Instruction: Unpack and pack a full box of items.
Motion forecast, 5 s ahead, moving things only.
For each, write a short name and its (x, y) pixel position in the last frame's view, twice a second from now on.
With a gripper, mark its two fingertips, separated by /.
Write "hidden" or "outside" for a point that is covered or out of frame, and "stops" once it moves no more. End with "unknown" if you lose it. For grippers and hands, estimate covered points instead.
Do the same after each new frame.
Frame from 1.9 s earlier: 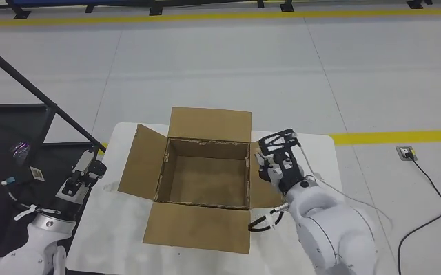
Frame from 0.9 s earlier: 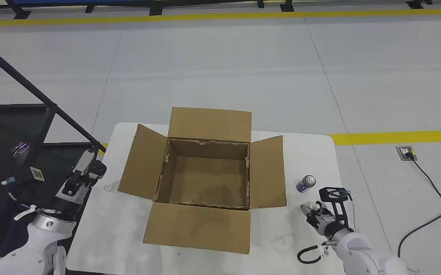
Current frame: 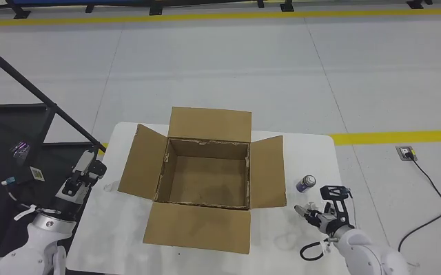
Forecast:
small clear bottle with white cap: (309, 208) hidden (309, 208) (309, 208) (309, 208) (309, 208) (309, 208) (312, 197) (297, 182) (231, 169) (196, 163)
robot's left gripper: (97, 162)/(89, 152) (97, 162)/(89, 152) (93, 164)/(84, 153) (91, 165)/(83, 154) (94, 164)/(86, 153) (104, 164)/(99, 154) (105, 165)/(101, 154) (104, 164)/(101, 154) (104, 164)/(100, 155) (86, 168)/(75, 157) (83, 169)/(71, 158)
robot's right gripper: (293, 207)/(328, 208) (288, 195)/(330, 180) (259, 176)/(290, 165) (245, 174)/(275, 163) (251, 175)/(282, 163) (290, 206)/(331, 202) (295, 211)/(332, 210) (306, 204)/(315, 203) (310, 173)/(321, 170) (216, 149)/(224, 141) (190, 174)/(195, 167)

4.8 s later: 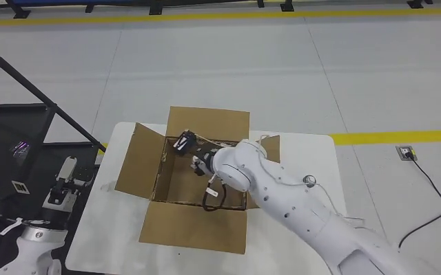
dark spray can: (306, 184) (306, 184) (306, 184) (306, 184) (306, 184) (306, 184) (305, 183) (296, 178) (274, 166) (252, 155) (231, 159)
robot's right gripper: (193, 165)/(199, 158) (190, 175)/(196, 168) (182, 183)/(202, 159) (168, 177)/(194, 146) (189, 163)/(225, 136) (292, 180)/(341, 180) (292, 181)/(326, 184) (300, 180)/(312, 181) (300, 166)/(309, 166) (264, 145)/(274, 142) (219, 165)/(226, 160)

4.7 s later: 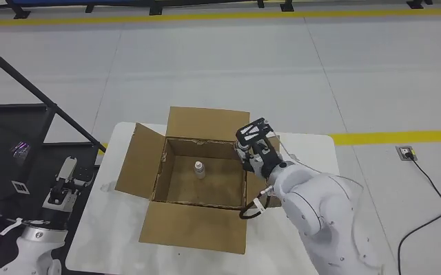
dark spray can: (243, 150) (223, 165) (217, 172) (217, 174) (217, 174) (217, 174) (217, 174) (217, 174) (217, 174) hidden hidden
robot's left gripper: (83, 169)/(71, 158) (83, 169)/(71, 158) (83, 169)/(71, 158) (82, 169)/(70, 158) (104, 170)/(111, 162) (119, 172)/(129, 169) (148, 179)/(165, 181) (162, 185)/(183, 186) (160, 184)/(181, 183) (126, 181)/(139, 175) (125, 222)/(140, 224)
robot's right gripper: (239, 149)/(247, 145) (217, 169)/(223, 165) (214, 173)/(222, 167) (202, 180)/(226, 159) (219, 175)/(257, 151) (238, 169)/(277, 153) (256, 181)/(282, 169) (229, 195)/(241, 164) (204, 194)/(217, 171) (201, 191)/(215, 168) (200, 176)/(220, 157)

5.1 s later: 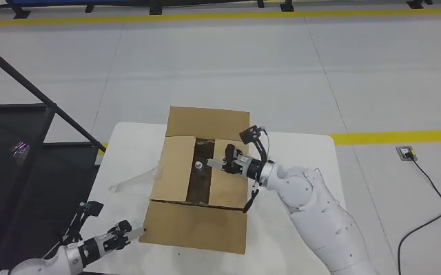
robot's left gripper: (129, 226)/(145, 230) (145, 228)/(157, 235) (146, 223)/(152, 229) (147, 216)/(148, 217) (148, 201)/(147, 191) (151, 194)/(149, 177) (154, 191)/(156, 173) (157, 191)/(160, 174) (156, 190)/(160, 173) (156, 188)/(161, 173) (127, 179)/(124, 159)
robot's right gripper: (207, 162)/(227, 149) (246, 130)/(268, 134) (245, 126)/(263, 133) (242, 123)/(251, 130) (249, 123)/(249, 128) (251, 128)/(247, 129) (245, 131)/(241, 134) (236, 144)/(237, 148) (229, 143)/(230, 155) (221, 152)/(225, 171) (221, 156)/(229, 172)

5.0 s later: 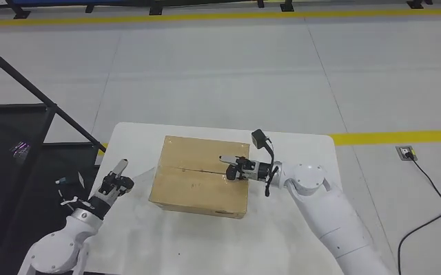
clear packing tape strip: (135, 180) (135, 180) (134, 179) (131, 174) (128, 168) (127, 162) (131, 156) (134, 150) (144, 147) (158, 146) (172, 147)
robot's left gripper: (127, 179)/(124, 159) (120, 179)/(117, 158) (137, 196)/(124, 169) (148, 183)/(132, 158) (136, 166)/(113, 145) (131, 158)/(108, 137) (133, 152)/(110, 134) (150, 153)/(136, 137) (166, 155)/(162, 140) (175, 156)/(177, 142) (182, 156)/(187, 142)
robot's right gripper: (221, 156)/(229, 172) (221, 156)/(229, 171) (221, 156)/(229, 171) (221, 156)/(229, 171) (221, 156)/(229, 171) (221, 156)/(229, 171) (221, 156)/(229, 171) (221, 156)/(229, 171) (221, 156)/(229, 171) (225, 156)/(230, 170) (229, 159)/(234, 175)

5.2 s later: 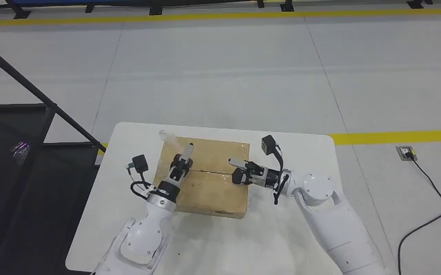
cardboard box: (201, 176) (201, 176) (201, 176) (201, 176) (201, 176) (201, 176) (201, 176) (201, 176) (201, 176) (201, 176) (211, 177)
clear packing tape strip: (177, 148) (186, 153) (194, 160) (198, 173) (200, 174) (201, 174) (201, 174) (201, 174) (201, 174) (201, 174) (211, 175)
robot's left gripper: (185, 157)/(191, 144) (194, 161)/(203, 152) (198, 164)/(210, 159) (205, 165)/(219, 161) (211, 166)/(227, 162) (212, 162)/(224, 158) (143, 145)/(133, 131) (139, 156)/(132, 140) (137, 164)/(135, 145) (151, 174)/(151, 155) (161, 177)/(159, 158)
robot's right gripper: (230, 159)/(234, 175) (231, 157)/(235, 174) (233, 153)/(235, 169) (250, 155)/(247, 169) (263, 158)/(256, 170) (268, 160)/(258, 169) (228, 163)/(231, 168) (216, 160)/(224, 171) (208, 161)/(218, 173) (203, 157)/(213, 170) (194, 158)/(205, 171)

